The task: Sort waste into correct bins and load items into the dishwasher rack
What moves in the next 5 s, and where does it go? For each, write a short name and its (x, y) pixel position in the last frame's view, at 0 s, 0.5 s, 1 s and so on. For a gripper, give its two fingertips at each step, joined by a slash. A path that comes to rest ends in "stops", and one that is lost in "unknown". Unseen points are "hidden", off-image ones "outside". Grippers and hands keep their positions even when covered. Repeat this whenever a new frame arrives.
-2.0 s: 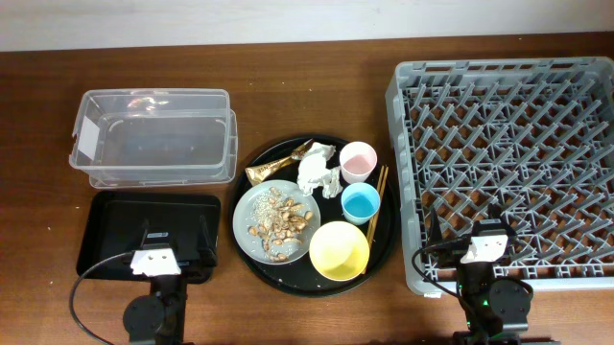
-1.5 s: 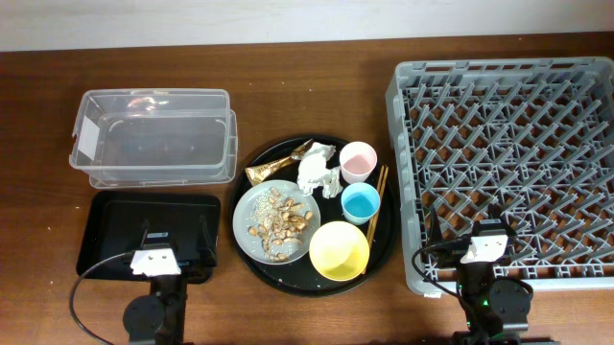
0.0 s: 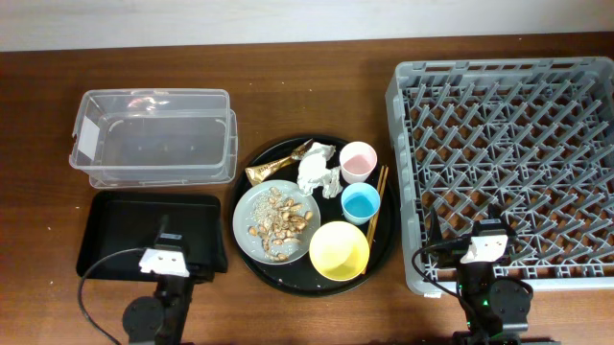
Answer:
gold wrapper: (276, 165) (276, 165) (276, 165) (276, 165) (276, 165) hidden hidden (276, 165) (205, 117) (140, 154) (140, 154)
robot's left gripper: (164, 218)/(216, 221) (207, 217)/(255, 254) (221, 203)/(263, 252) (205, 211)/(251, 238) (254, 145)/(306, 163) (279, 128)/(313, 150) (264, 139)/(290, 160) (276, 159)/(279, 161) (214, 86)/(214, 86) (198, 100)/(240, 88) (285, 149)/(320, 152)

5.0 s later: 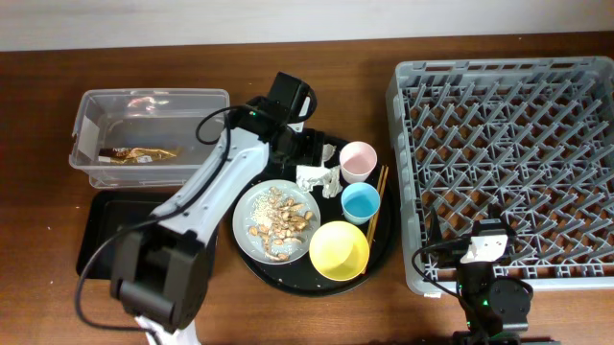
large crumpled white napkin: (313, 168) (313, 168) (287, 127) (199, 144) (193, 145) (193, 145) (193, 145) (193, 145) (193, 145) hidden (193, 145)
small crumpled white tissue: (332, 183) (332, 183) (332, 183) (332, 183) (332, 183) (332, 183) (332, 183) (250, 129) (174, 137) hidden (160, 143)
robot's left gripper: (285, 149)/(320, 152) (295, 160)/(321, 161) (286, 124)/(286, 124) (127, 122)/(170, 96) (280, 154)/(310, 157) (311, 177)/(334, 183) (320, 183)/(337, 188) (278, 148)/(278, 148) (135, 130)/(175, 105) (171, 145)/(208, 117) (286, 189)/(314, 181)

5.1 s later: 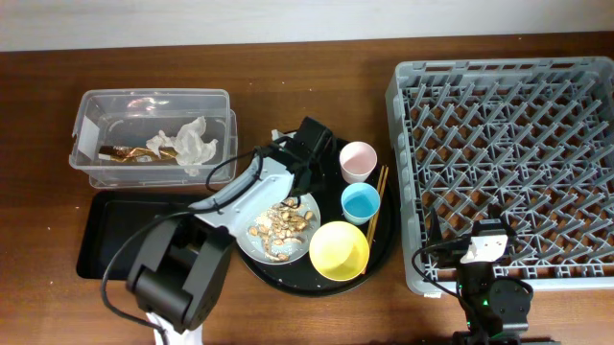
grey plate: (276, 221) (278, 220) (273, 199) (259, 201) (245, 203) (202, 200) (160, 198) (159, 202) (155, 205) (154, 211) (146, 208)
food scraps (shells and rice): (279, 223) (281, 222) (276, 204) (258, 201) (239, 198) (192, 200) (148, 205) (147, 210) (139, 217) (133, 230) (136, 237)
yellow bowl: (339, 250) (339, 250) (326, 255) stops
wooden chopsticks: (375, 219) (375, 219) (368, 230) stops
robot's left gripper: (286, 186)/(313, 179) (304, 196)/(317, 193) (316, 189)/(316, 189) (321, 185)/(321, 185) (310, 194)/(310, 194) (237, 172)/(237, 172) (196, 162)/(196, 162) (182, 166)/(182, 166) (169, 167)/(169, 167) (153, 171)/(153, 171) (129, 177)/(129, 177)

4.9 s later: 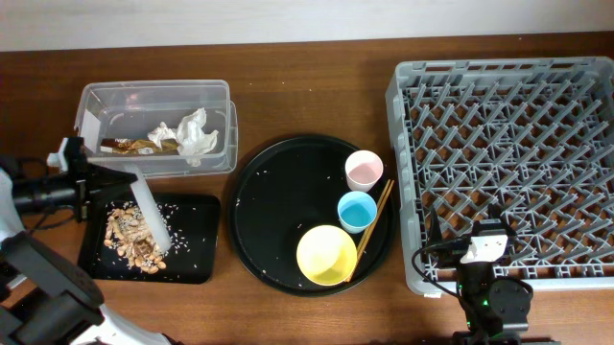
grey plate: (149, 210) (136, 202) (132, 199) (186, 193) (262, 175) (286, 172) (280, 191) stops
robot's left gripper: (138, 179)/(138, 179) (120, 175)/(120, 175) (101, 180)/(101, 180) (183, 188)/(183, 188) (322, 180)/(322, 180) (327, 185)/(327, 185) (311, 195)/(322, 197) (152, 164)/(208, 145) (71, 211)/(120, 172) stops
robot's right gripper: (435, 209)/(487, 206) (435, 209)/(487, 206) (435, 209)/(487, 206) (435, 209)/(487, 206) (435, 209)/(487, 206) (435, 209)/(487, 206) (435, 209)/(487, 206) (435, 209)/(487, 206) (435, 209)/(487, 206) (386, 242)/(414, 217) (409, 221)/(441, 217)

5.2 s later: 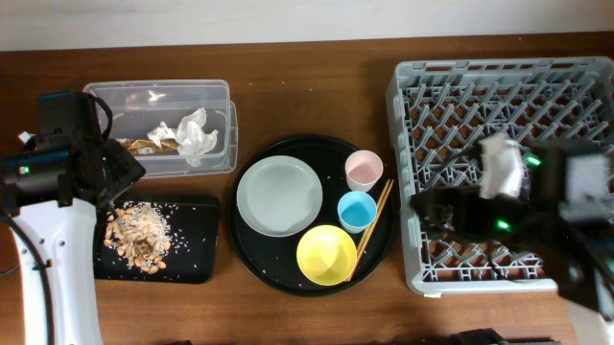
yellow bowl: (326, 255) (326, 255) (326, 255) (330, 239) (341, 199) (487, 119) (464, 119) (465, 118) (485, 122) (505, 126) (504, 132)
robot's right gripper: (413, 201)/(462, 197) (290, 280)/(332, 254) (276, 284)/(310, 260) (296, 271)/(300, 269) (313, 202)/(313, 202) (483, 98)/(483, 98) (468, 113)/(468, 114) (493, 122)/(499, 133) (420, 115)/(436, 114) (473, 90)/(474, 90) (485, 113)/(485, 114)

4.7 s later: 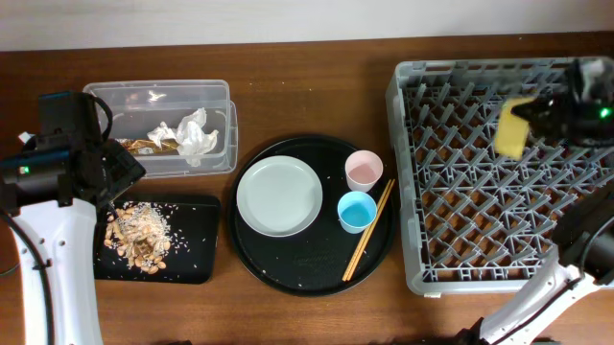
yellow bowl: (513, 127) (497, 135) (489, 145) (494, 155) (495, 166) stops
blue cup: (357, 212) (357, 212) (357, 212) (357, 212) (357, 212) (357, 212) (357, 212) (357, 212) (376, 199) (467, 140) (536, 98)
robot's right gripper: (514, 107)/(514, 107) (478, 120)/(477, 121) (530, 130)/(535, 136) (507, 115)/(507, 115) (493, 158)/(495, 159) (269, 208)/(288, 192) (310, 203)/(334, 189) (334, 198)/(351, 194) (343, 216)/(343, 216) (513, 88)/(513, 88) (551, 91)/(551, 92)

